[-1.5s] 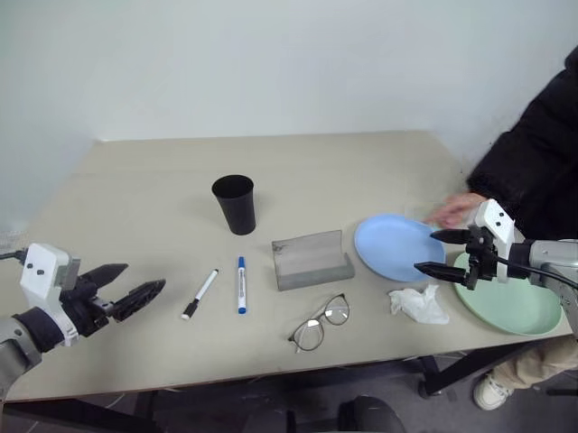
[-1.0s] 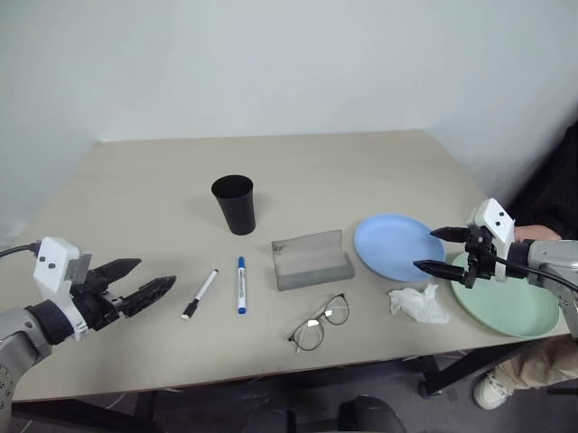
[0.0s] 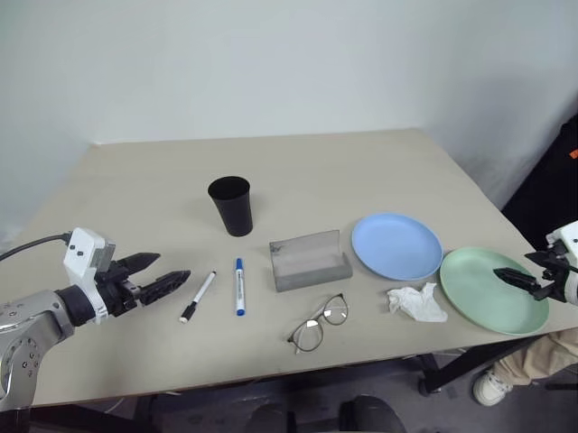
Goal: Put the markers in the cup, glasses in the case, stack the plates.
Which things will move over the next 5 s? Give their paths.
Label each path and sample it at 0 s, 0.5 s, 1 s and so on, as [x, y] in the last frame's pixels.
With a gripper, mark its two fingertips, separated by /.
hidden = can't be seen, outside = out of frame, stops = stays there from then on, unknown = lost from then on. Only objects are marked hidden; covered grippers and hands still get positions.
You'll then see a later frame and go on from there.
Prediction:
green plate: [495, 291] [492, 289] [489, 287] [504, 255] [466, 229] [418, 236] [397, 239] [391, 240] stops
black-capped marker: [200, 295] [196, 298] [193, 300] stops
left gripper: [161, 254]/[191, 272] [161, 263]/[191, 280] [162, 271]/[191, 289] [162, 270]/[191, 287] [163, 268]/[193, 285] [160, 271]/[191, 288] [161, 273]/[192, 290] [161, 271]/[192, 288] [163, 267]/[193, 283] [169, 269]/[199, 286] [169, 273]/[200, 289]
right gripper: [524, 255]/[493, 271] [521, 272]/[503, 278] [518, 290]/[513, 285] [543, 263]/[539, 258] [502, 233]/[498, 228] [453, 232]/[449, 227] [432, 235]/[428, 229] [420, 227]/[416, 222] [453, 241]/[441, 253] [423, 267]/[413, 284] [415, 292]/[407, 313]

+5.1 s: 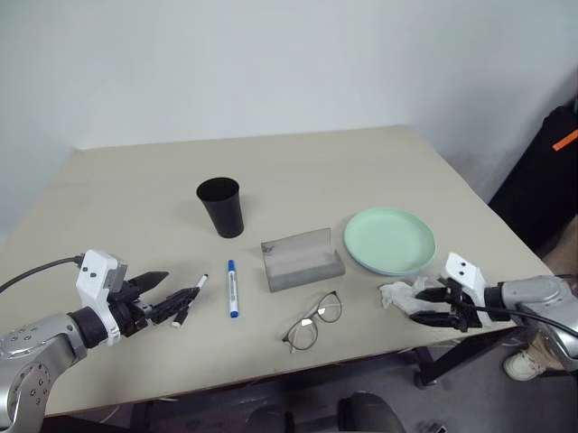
crumpled white tissue: [411, 299] [407, 297] [403, 283] [398, 222] [396, 245] [397, 252] stops
left gripper: [170, 272]/[201, 289] [169, 271]/[200, 288] [169, 270]/[200, 287] [172, 270]/[202, 285] [174, 270]/[205, 285] [212, 270]/[240, 289] [270, 282]/[294, 309] [291, 288]/[313, 315] [300, 295]/[316, 314] [311, 303]/[318, 313] [310, 308]/[317, 317]
right gripper: [415, 296]/[408, 316] [410, 296]/[405, 309] [406, 285]/[401, 291] [402, 225]/[395, 230] [399, 237]/[393, 249] [402, 251]/[399, 271] [402, 256]/[400, 277] [399, 260]/[397, 280] stops

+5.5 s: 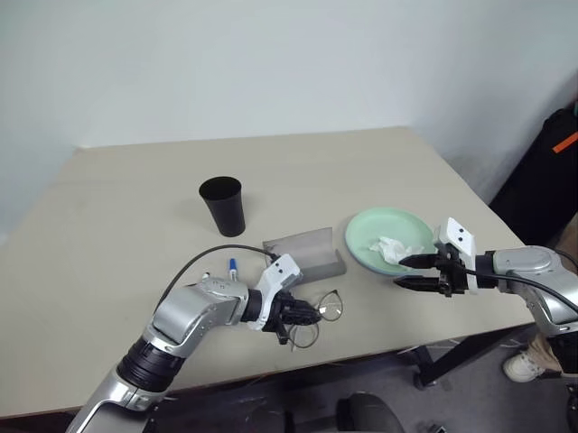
eyeglasses: [317, 320] [319, 311] [317, 278] [311, 250] [306, 259] [305, 271] [305, 286] [305, 294] stops
gray glasses case: [304, 259] [304, 259] [304, 259] [304, 259] [304, 259] [306, 265] [308, 279] [308, 285] [308, 285] [308, 285] [309, 290]
left gripper: [315, 310]/[322, 317] [320, 304]/[325, 309] [318, 272]/[323, 276] [312, 245]/[315, 250] [307, 254]/[311, 260] [306, 267]/[309, 273] [305, 282]/[309, 289] [305, 280]/[309, 289] [308, 255]/[312, 267] [306, 235]/[309, 239] [308, 253]/[311, 257]

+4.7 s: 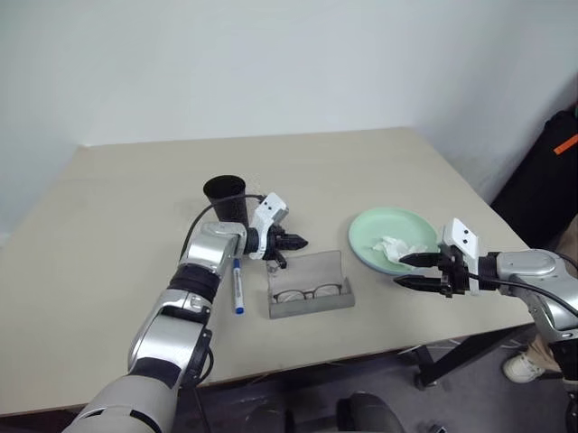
gray glasses case: [308, 285] [309, 293] [311, 298] stops
left gripper: [305, 241]/[308, 244] [310, 262]/[313, 266] [315, 286]/[318, 292] [314, 293]/[318, 298] [312, 281]/[315, 285] [296, 263]/[299, 266] [269, 251]/[276, 254] [239, 245]/[257, 246] [224, 248]/[249, 248] [225, 259]/[244, 259] [230, 271]/[239, 271]
right gripper: [398, 260]/[393, 280] [398, 260]/[393, 280] [398, 260]/[393, 279] [397, 259]/[392, 278] [396, 259]/[391, 278] [391, 261]/[386, 280] [386, 263]/[381, 283] [383, 264]/[379, 283] stops

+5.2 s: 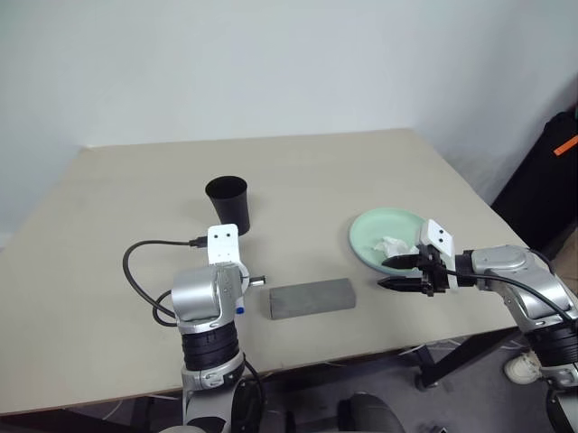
gray glasses case: [312, 299] [331, 298] [331, 298] [331, 298] [331, 298] [331, 298] [329, 297] stops
blue-capped marker: [238, 285] [293, 258] [300, 184] [256, 138] [239, 146] [222, 154] hidden hidden [223, 215] stops
left gripper: [231, 273]/[238, 273] [294, 244]/[301, 246] [303, 170]/[310, 172] [257, 120]/[265, 121] [239, 128]/[247, 129] [220, 136]/[229, 136] [212, 150]/[228, 155] [204, 165]/[232, 178] [183, 228]/[210, 236] [184, 263]/[212, 272] [186, 285]/[214, 296]

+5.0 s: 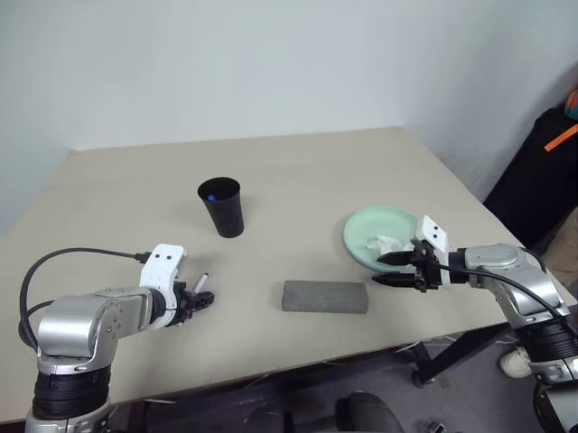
black-capped marker: [191, 300] [189, 299] [199, 259] [214, 207] [230, 156] [218, 156] hidden hidden hidden hidden hidden
left gripper: [186, 285]/[214, 296] [187, 291]/[195, 295] [199, 253]/[206, 256] [214, 203]/[221, 206] [228, 152]/[237, 155] [216, 152]/[225, 154] [204, 158]/[228, 164] [194, 154]/[222, 163] [170, 189]/[196, 203] [146, 254]/[166, 271] [147, 266]/[167, 284]
right gripper: [376, 260]/[370, 278] [376, 260]/[371, 278] [375, 258]/[370, 278] [373, 257]/[368, 276] [371, 255]/[366, 273] [371, 257]/[366, 276] [371, 257]/[366, 276] [371, 257]/[365, 275] [379, 255]/[373, 274] [391, 248]/[384, 266] [388, 245]/[382, 263]

